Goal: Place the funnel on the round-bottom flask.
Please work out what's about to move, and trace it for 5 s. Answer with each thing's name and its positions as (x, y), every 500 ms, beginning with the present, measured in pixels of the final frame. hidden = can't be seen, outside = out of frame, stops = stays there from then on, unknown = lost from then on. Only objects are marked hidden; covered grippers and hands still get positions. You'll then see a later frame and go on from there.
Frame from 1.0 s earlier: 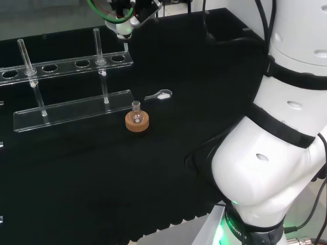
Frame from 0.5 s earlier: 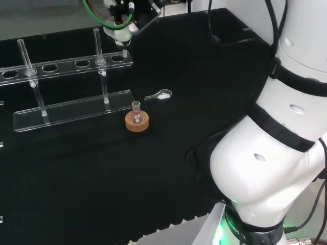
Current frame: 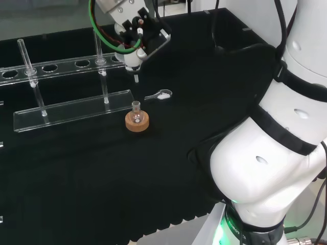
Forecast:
translucent plastic funnel: (132, 62) (133, 71) (133, 79) (133, 83) (134, 85) (134, 88) (134, 91) stops
robot's hand: (138, 54) (139, 66) (139, 72) (137, 76) (139, 79) (138, 81) (138, 86) (138, 88) stops

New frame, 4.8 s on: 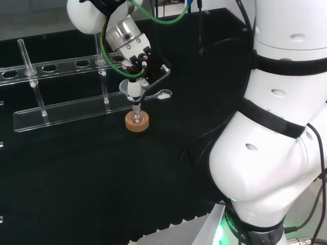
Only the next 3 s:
robot's hand: (138, 89) (137, 87) (134, 89) (130, 87) (128, 83) (127, 68) (140, 59)

